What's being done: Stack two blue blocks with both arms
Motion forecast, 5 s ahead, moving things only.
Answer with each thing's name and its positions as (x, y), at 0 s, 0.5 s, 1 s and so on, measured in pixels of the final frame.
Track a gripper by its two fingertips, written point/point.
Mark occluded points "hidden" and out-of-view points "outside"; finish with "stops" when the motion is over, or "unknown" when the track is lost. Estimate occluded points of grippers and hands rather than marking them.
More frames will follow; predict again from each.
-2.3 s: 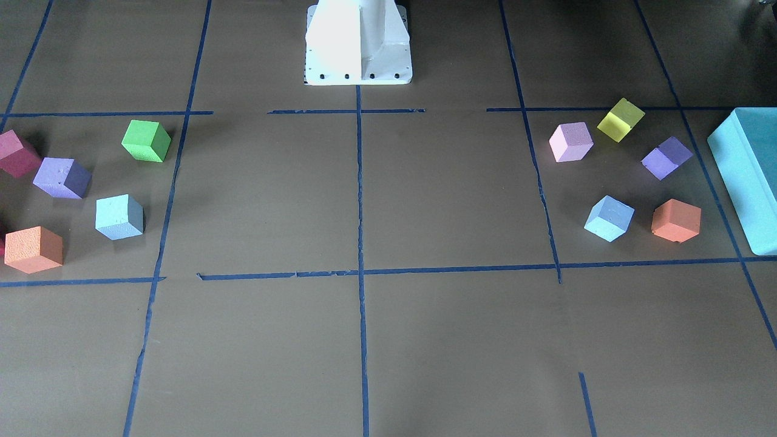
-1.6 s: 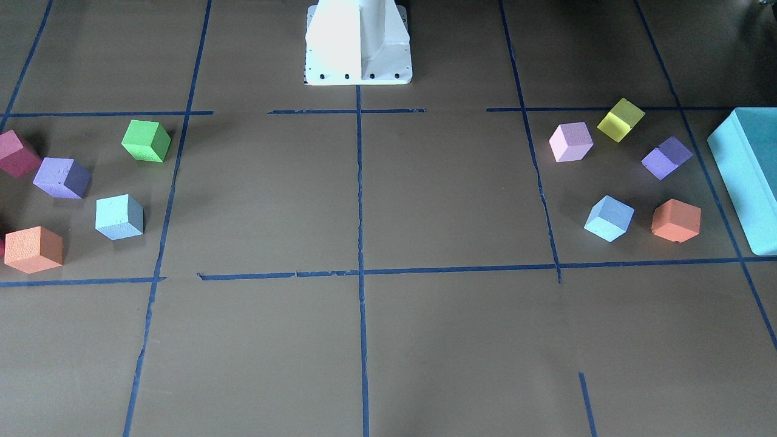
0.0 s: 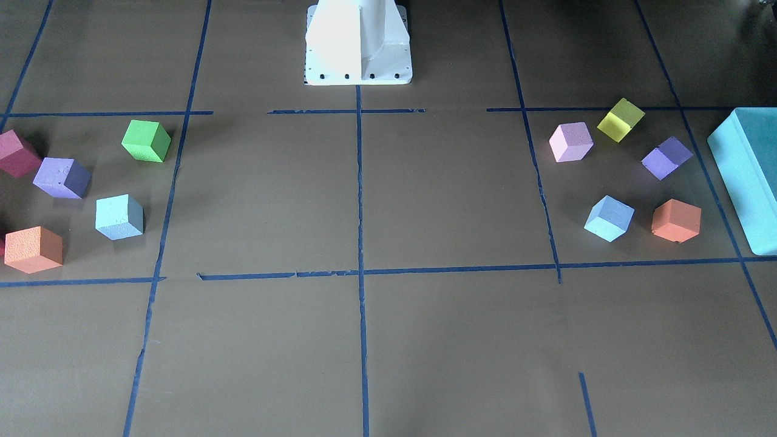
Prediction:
light blue block: (119, 216) (119, 216) (119, 216) (119, 216) (118, 217) (118, 217) (117, 218) (166, 211) (230, 201) (273, 198) (312, 196)
robot's right gripper: outside outside (47, 171)/outside (126, 192)/(81, 197) (137, 199)/(93, 206) (137, 204)/(93, 213) (136, 208)/(101, 215) (136, 212)/(109, 217) (233, 196)/(205, 199) (347, 185)/(321, 184) (379, 186)/(354, 184)

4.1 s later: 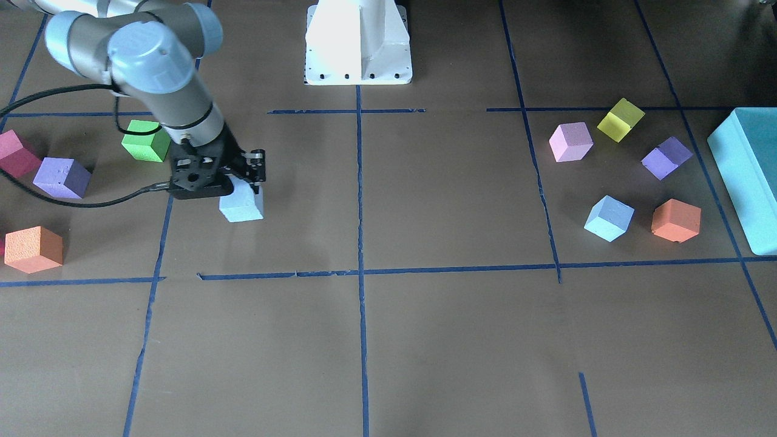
light blue block: (242, 199) (280, 197) (319, 195) (358, 193) stops
robot's left gripper: outside outside outside outside outside outside outside/(734, 175) (695, 210)/(650, 190) (659, 218)/(618, 199) (647, 222)/(607, 204) (635, 220)/(596, 202)
robot's right gripper: (255, 191)/(228, 194) (361, 186)/(335, 184) (378, 187)/(354, 184) (375, 189)/(351, 186) (381, 191)/(347, 188) (387, 181)/(345, 179) (359, 168)/(314, 162) (305, 165)/(254, 160) (255, 170)/(199, 168) (225, 177)/(167, 175) (206, 183)/(146, 181)

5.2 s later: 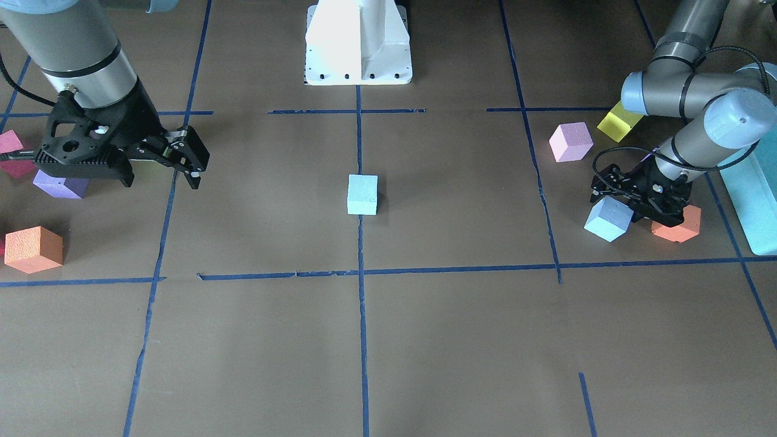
light blue block: (609, 218) (605, 217) (600, 215) (595, 214) (519, 200) (436, 188) (386, 183) (370, 184) stops
robot's left gripper: (631, 220)/(593, 202) (626, 222)/(590, 205) (617, 220)/(592, 208) (613, 215)/(586, 205) (545, 199)/(516, 193) (443, 182)/(414, 177) (393, 183)/(365, 180) (381, 180)/(354, 177) (377, 186)/(351, 182) stops
robot's right gripper: (193, 185)/(133, 183) (153, 191)/(89, 191) (120, 196)/(53, 199) (36, 198)/outside outside outside outside outside stops

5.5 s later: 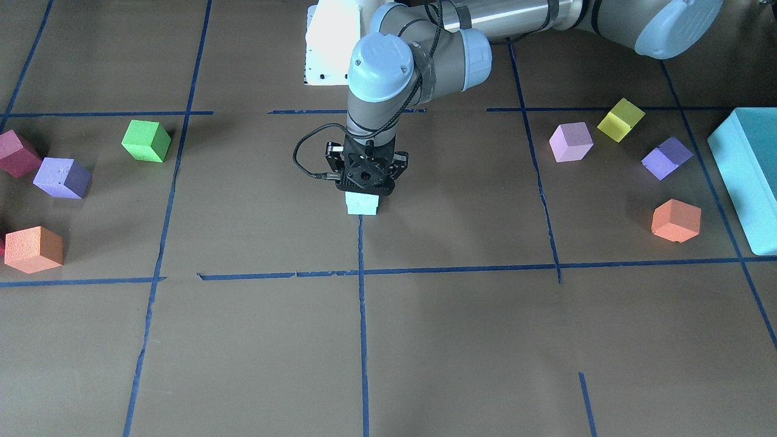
robot's left gripper: (375, 185)/(349, 181) (375, 182)/(349, 179) (377, 178)/(351, 175) (375, 176)/(349, 172) (374, 175)/(349, 171) (374, 174)/(347, 170) (383, 174)/(340, 167) (414, 176)/(366, 170) (560, 161)/(509, 150) (770, 161)/(711, 152) outside

